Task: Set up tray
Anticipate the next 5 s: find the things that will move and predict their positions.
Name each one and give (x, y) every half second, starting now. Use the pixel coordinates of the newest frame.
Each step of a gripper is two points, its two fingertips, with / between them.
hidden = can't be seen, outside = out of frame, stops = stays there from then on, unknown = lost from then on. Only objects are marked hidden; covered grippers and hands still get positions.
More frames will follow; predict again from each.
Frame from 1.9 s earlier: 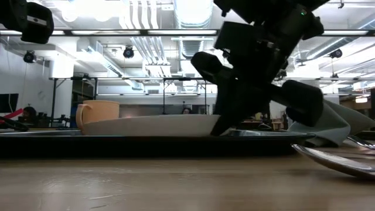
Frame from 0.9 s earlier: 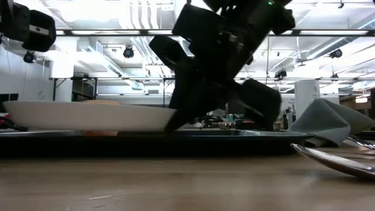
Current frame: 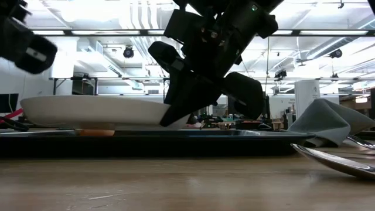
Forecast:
white plate: (105, 114) (100, 112) (99, 114) (96, 125) (90, 136) stops
robot's left gripper: outside outside outside (1, 17)/outside (1, 18)/outside (1, 18)/outside (1, 18)/outside (1, 18)/outside (1, 18)/outside (1, 17)/outside (1, 20)/outside
robot's right gripper: (162, 122)/(162, 122) (159, 120)/(159, 120) (157, 119)/(157, 119) (145, 146)/(145, 146) (145, 146)/(145, 146) (150, 148)/(145, 143) (159, 136)/(152, 131) (158, 134)/(153, 131) (169, 94)/(164, 93) (204, 65)/(199, 66) (234, 51)/(231, 52)

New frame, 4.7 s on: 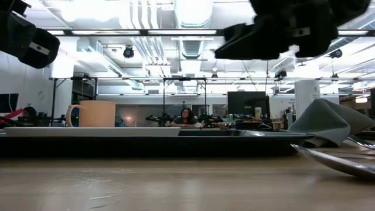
robot's left gripper: (1, 17)/outside (2, 19)/outside (23, 19)/outside (55, 16)/outside (74, 7)/outside outside outside outside outside outside outside
robot's right gripper: (219, 55)/(215, 56) (249, 46)/(246, 47) (280, 31)/(277, 33) (280, 54)/(277, 55) (281, 82)/(278, 80) (282, 85)/(279, 83) stops

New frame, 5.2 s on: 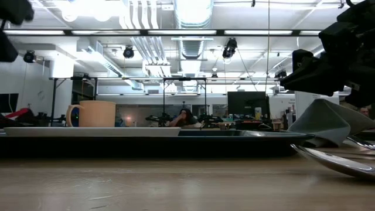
dark green bowl: hidden hidden (42, 46) (77, 77) (87, 91) (96, 104) (100, 109) stops
robot's left gripper: outside outside (78, 45)/(78, 45) (98, 63)/(98, 63) (102, 84)/(102, 84) (107, 90)/(107, 90) (108, 91)/(107, 91) (106, 91)/(105, 91) (106, 91)/(104, 90) (107, 91)/(104, 90) (117, 67)/(116, 65)

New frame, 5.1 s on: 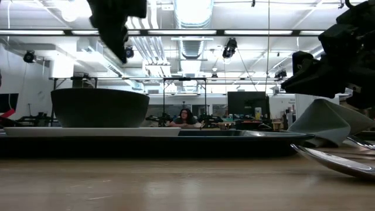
robot's left gripper: (124, 60)/(123, 57) (138, 24)/(130, 14) outside outside outside outside outside outside outside outside outside
robot's right gripper: (284, 90)/(281, 88) (285, 91)/(281, 89) (285, 91)/(281, 89) (286, 94)/(282, 92) (286, 94)/(282, 92) (286, 94)/(282, 92) (286, 94)/(282, 92) (286, 94)/(282, 92) (286, 93)/(282, 91) (276, 57)/(274, 57) (269, 56)/(266, 57)

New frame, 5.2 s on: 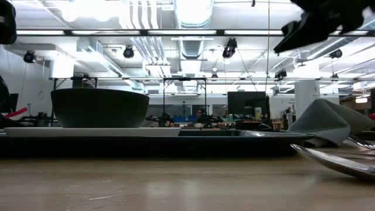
grey cloth napkin: (329, 123) (329, 123) (329, 123) (329, 123) (329, 124) (301, 117) (266, 109) (231, 113) (214, 119) (214, 116) (227, 118)
robot's right gripper: (278, 51)/(275, 52) (309, 53)/(300, 59) (321, 77)/(308, 82) (325, 99)/(311, 100) (327, 109)/(316, 109) (318, 114)/(318, 114) (276, 95)/(276, 95) (234, 97)/(234, 97) (211, 103)/(211, 103) (227, 95)/(227, 95) (236, 102)/(236, 102)

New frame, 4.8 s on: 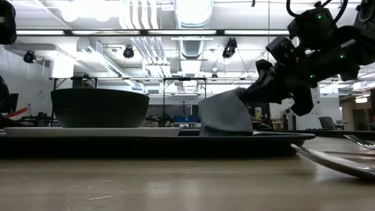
grey cloth napkin: (226, 115) (229, 122) (229, 121) (229, 121) (230, 120) (230, 120) (230, 120) (225, 119) (220, 114) (214, 109) (217, 99)
robot's right gripper: (238, 99)/(238, 99) (240, 116)/(240, 116) (249, 128)/(246, 126) (254, 106)/(243, 104) (237, 88)/(223, 91) (222, 108)/(209, 112) (219, 115)/(210, 118) (214, 117)/(214, 117) (187, 85)/(187, 85) (199, 98)/(199, 98) (222, 71)/(222, 71)

